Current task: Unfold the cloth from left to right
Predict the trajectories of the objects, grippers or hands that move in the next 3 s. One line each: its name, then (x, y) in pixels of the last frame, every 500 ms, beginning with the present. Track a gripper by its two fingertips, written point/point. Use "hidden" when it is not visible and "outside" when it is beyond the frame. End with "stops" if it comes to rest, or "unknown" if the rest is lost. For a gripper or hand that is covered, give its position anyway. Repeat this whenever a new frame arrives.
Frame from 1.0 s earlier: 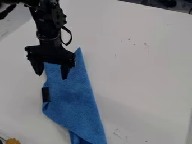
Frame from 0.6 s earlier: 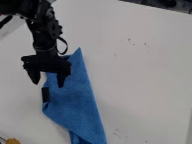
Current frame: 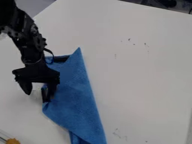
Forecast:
blue cloth: (73, 98) (73, 98) (71, 98) (73, 98) (87, 94) (94, 95) (96, 96)
black robot gripper: (28, 95)/(51, 97) (36, 95)/(49, 96) (43, 96)/(46, 96) (68, 76)/(72, 76) (110, 64)/(114, 65) (124, 77)/(128, 77) (129, 78)/(138, 79)

